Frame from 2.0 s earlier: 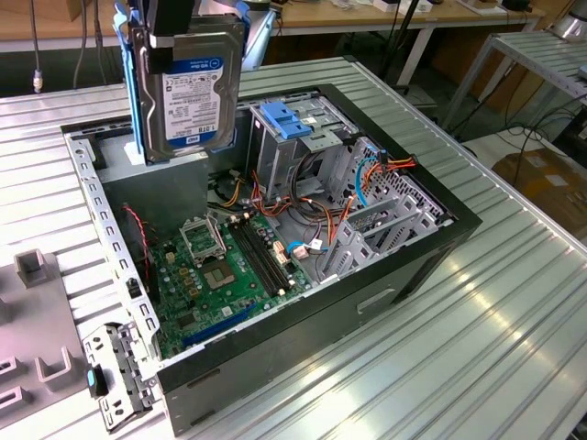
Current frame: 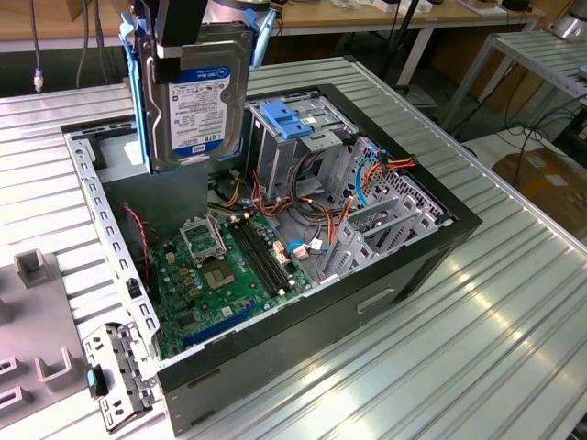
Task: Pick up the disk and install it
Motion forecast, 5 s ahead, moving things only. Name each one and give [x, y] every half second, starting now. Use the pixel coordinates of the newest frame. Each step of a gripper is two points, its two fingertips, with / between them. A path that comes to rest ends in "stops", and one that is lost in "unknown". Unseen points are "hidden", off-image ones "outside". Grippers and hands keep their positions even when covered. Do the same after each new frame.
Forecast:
hard disk in blue caddy: [193, 97] [194, 99] [196, 102] [199, 106] [201, 109] [203, 111] [205, 113] [206, 115] [210, 115] [213, 115] [216, 115]
gripper: [157, 65]/[168, 81] [158, 67]/[170, 83] [161, 71]/[173, 88] [164, 74]/[175, 92] [166, 77]/[177, 95] [168, 80]/[180, 98] [170, 83]/[182, 101] [170, 83]/[182, 101] [170, 83]/[182, 101] [172, 83]/[184, 101] [182, 81]/[195, 99]

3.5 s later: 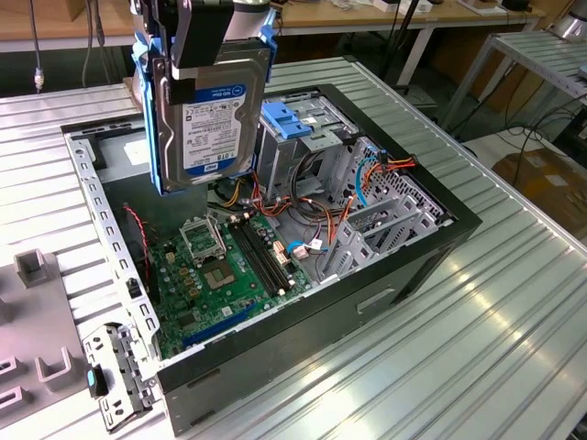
hard disk in blue caddy: [206, 115] [210, 115] [213, 115] [216, 115] [230, 111] [243, 109] [258, 107] [266, 107] stops
gripper: [170, 83]/[182, 101] [170, 83]/[182, 101] [172, 83]/[184, 101] [182, 81]/[195, 99] [198, 79]/[210, 97] [215, 77]/[228, 94] [226, 76]/[239, 93] [235, 76]/[249, 92] stops

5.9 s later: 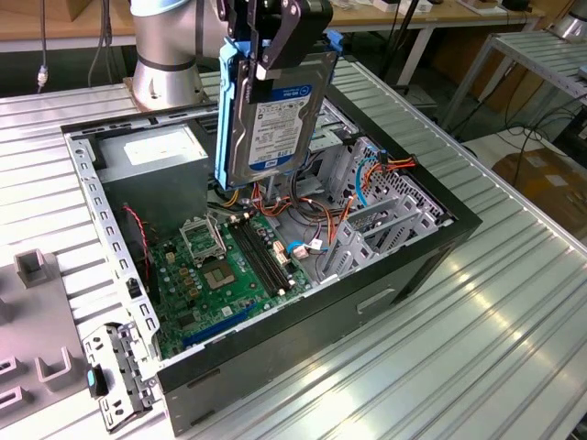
hard disk in blue caddy: [276, 115] [288, 128] [302, 134] [317, 134] [324, 138] [332, 146] [340, 157] [352, 163] [364, 163] [379, 160] [385, 159]
gripper: [246, 85]/[261, 102] [258, 99]/[274, 117] [271, 103]/[287, 121] [289, 102]/[305, 119] [297, 104]/[313, 121] [306, 115]/[323, 132] [317, 127]/[334, 146] [329, 134]/[347, 152] [343, 133]/[361, 151] [359, 131]/[378, 148] [367, 129]/[386, 146]

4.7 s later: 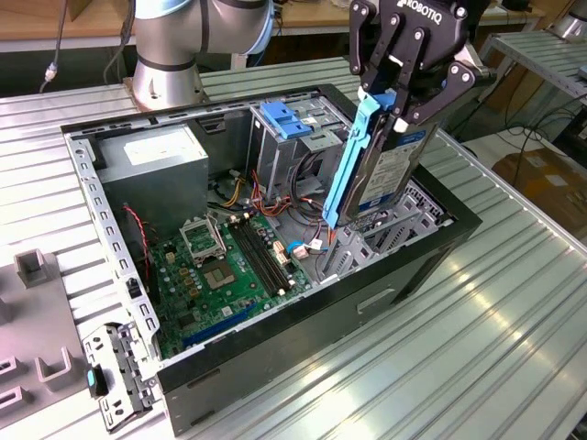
hard disk in blue caddy: [385, 159] [385, 159] [385, 159] [387, 158] [392, 157] [396, 156] [400, 156] [404, 156] [408, 155] [409, 156] [408, 160]
gripper: [367, 129]/[385, 146] [367, 129]/[386, 145] [367, 129]/[386, 145] [368, 129]/[386, 145] [372, 128]/[390, 144] [392, 126]/[410, 141] [396, 126]/[415, 141] [397, 126]/[415, 141] [396, 126]/[415, 141] [397, 128]/[414, 144] [395, 134]/[413, 149]

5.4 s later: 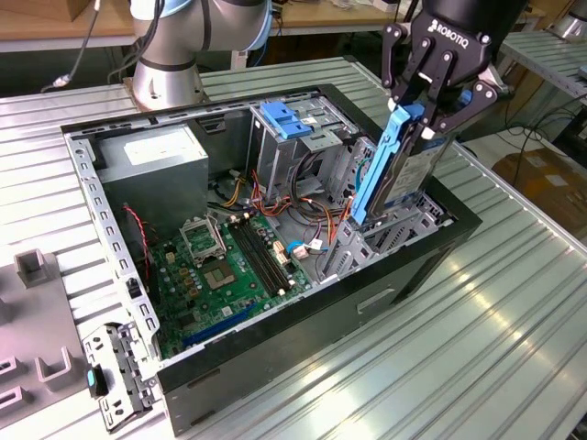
hard disk in blue caddy: [407, 163] [406, 166] [404, 168] [402, 171] [401, 174] [399, 177] [398, 180] [396, 184] [394, 188] [392, 193] [388, 200]
gripper: [394, 135]/[412, 150] [393, 138]/[410, 153] [392, 140]/[409, 155] [390, 143]/[407, 158] [389, 146]/[405, 161] [387, 150]/[403, 165] [385, 154]/[401, 169] [382, 158]/[398, 173] [380, 163]/[395, 178] [377, 167]/[393, 182] [373, 175]/[388, 190]

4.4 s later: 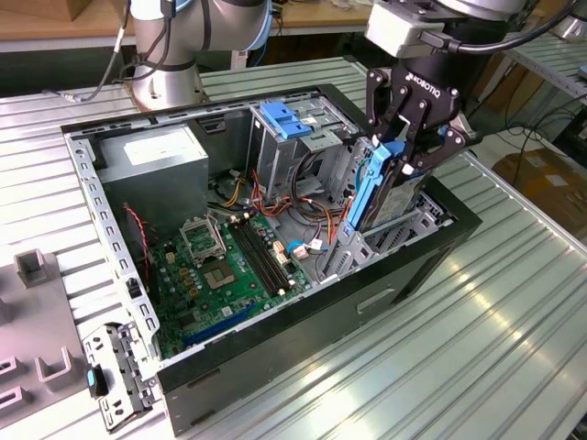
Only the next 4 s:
hard disk in blue caddy: [393, 192] [389, 199] [385, 205] [382, 209] [381, 212] [378, 218] [375, 226] [371, 234] [369, 239]
gripper: [378, 166]/[393, 181] [374, 173]/[389, 188] [370, 182]/[384, 196] [367, 188]/[381, 203] [365, 191]/[379, 206] [365, 191]/[379, 206] [364, 190]/[381, 208] [363, 188]/[383, 209] [367, 193]/[379, 206]

